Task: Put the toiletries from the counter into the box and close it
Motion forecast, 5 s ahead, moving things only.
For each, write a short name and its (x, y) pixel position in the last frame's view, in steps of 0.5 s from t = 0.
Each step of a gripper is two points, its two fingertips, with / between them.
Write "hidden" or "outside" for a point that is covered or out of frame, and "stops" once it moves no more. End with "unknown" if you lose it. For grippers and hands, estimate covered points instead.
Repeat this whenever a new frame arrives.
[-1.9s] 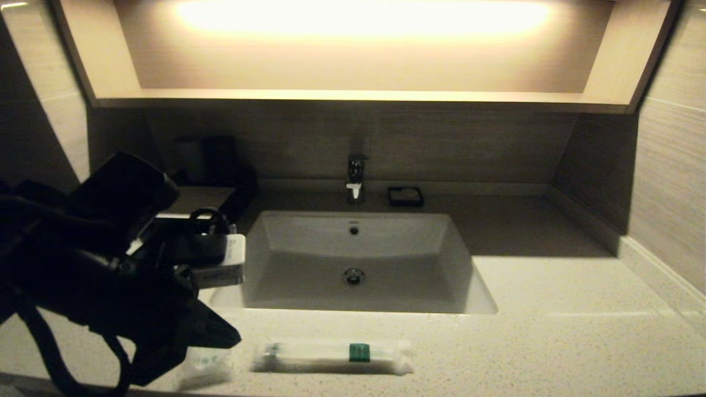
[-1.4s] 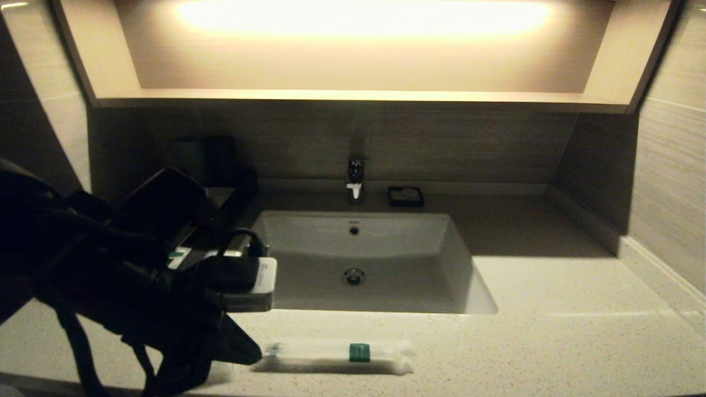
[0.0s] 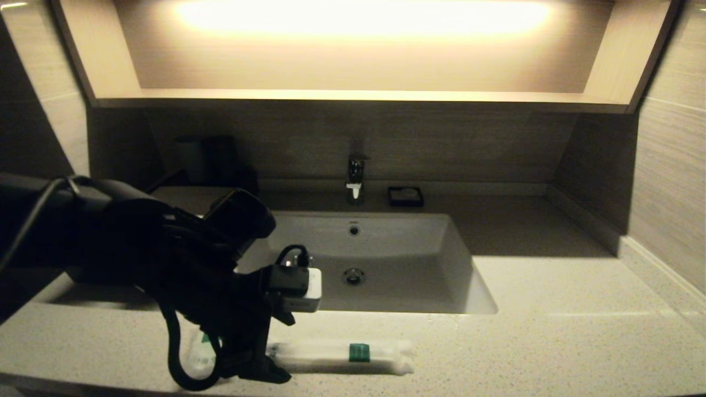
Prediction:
robot's left gripper: (290, 323)/(285, 377) (292, 319)/(285, 385) (288, 322)/(280, 393) (292, 317)/(287, 387) (293, 317)/(288, 386) (291, 315)/(285, 383) (298, 314)/(291, 387) (310, 314)/(303, 388) (319, 323)/outside stops

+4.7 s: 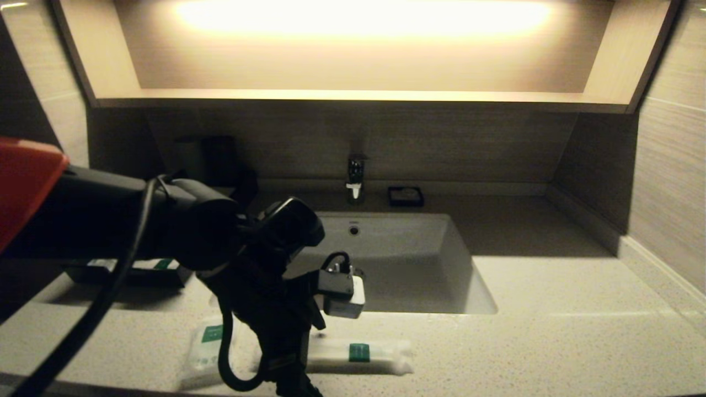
long white toothbrush packet with green label: (333, 355) (331, 356) (330, 356) (326, 348) (317, 325) (284, 291) (231, 239) (186, 224) (156, 224) (130, 229) (105, 234)
robot's left gripper: (321, 326)/outside (321, 328)/outside (319, 345)/(318, 378) (318, 360)/(318, 362) (317, 340)/(318, 342) (282, 297)/(283, 298) (233, 242)/(234, 243) (190, 223)/(192, 223) (142, 214)/(144, 214) (115, 219)/(117, 219) (106, 236)/(108, 236)

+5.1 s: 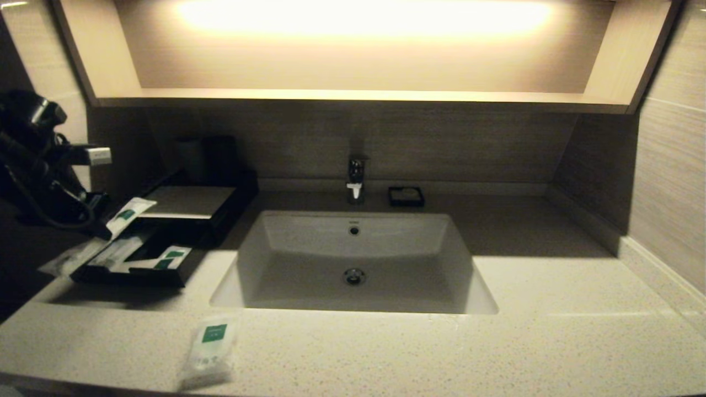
long white toothbrush packet with green label: (101, 235) (97, 254) (96, 261) (103, 261) (111, 261) (121, 257) (129, 254) (133, 251) (137, 249) stops
robot's left gripper: (105, 239)/(107, 239) (100, 254)/(102, 254) (98, 263)/(100, 263) (107, 266)/(109, 266) (118, 262)/(120, 262) (132, 257)/(134, 257) (140, 252)/(142, 252) (144, 249)/(145, 249) (151, 245)/(152, 245) (156, 241)/(158, 242) (158, 238)/(160, 238)

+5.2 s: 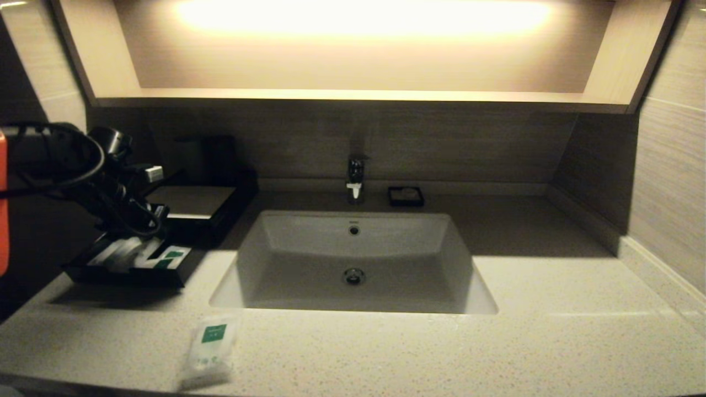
robot's left gripper: (159, 238)/(161, 238) (155, 237)/(156, 237) (145, 235)/(147, 236) (142, 236)/(144, 237) (141, 238)/(142, 238) (133, 238)/(149, 240) (120, 234)/(157, 238) (106, 224)/(153, 229) (86, 212)/(142, 219) (111, 214)/(140, 219) (170, 257)/(172, 257)

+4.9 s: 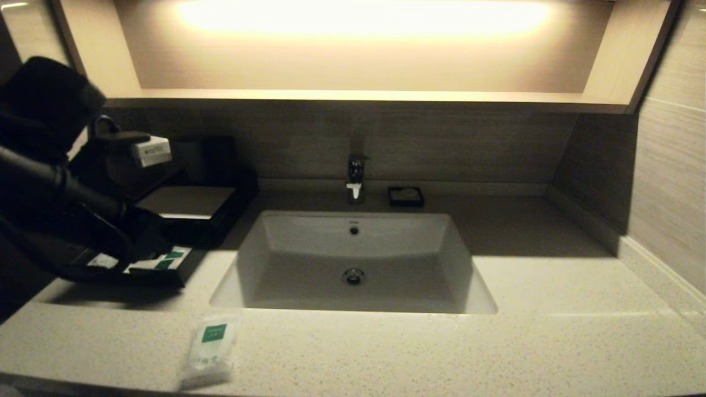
robot's left gripper: (166, 249)/(167, 250) (183, 277)/(184, 278) (202, 281)/(204, 281) (191, 299)/(214, 303) (172, 338)/(230, 337) (165, 343)/(235, 342) (171, 340)/(243, 339) (177, 339)/(248, 337) (180, 339)/(251, 336) (173, 345)/(245, 341) (181, 340)/(250, 335)

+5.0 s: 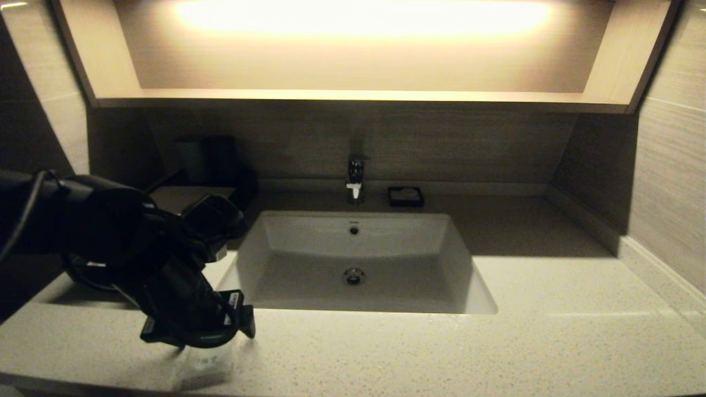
small white pouch with green label: (210, 351) (210, 351) (211, 346) (206, 331) (183, 293) (166, 253) (168, 232) (163, 231) (162, 237) (166, 244) (173, 250)
robot's left gripper: (181, 340)/(250, 335) (179, 338)/(248, 333) (196, 340)/(228, 337) (209, 334)/(211, 334) (179, 290)/(181, 290) (168, 241)/(169, 241) (170, 225)/(171, 225) (163, 224)/(164, 224) (161, 231)/(163, 231) (172, 235)/(173, 235) (178, 241)/(180, 241)

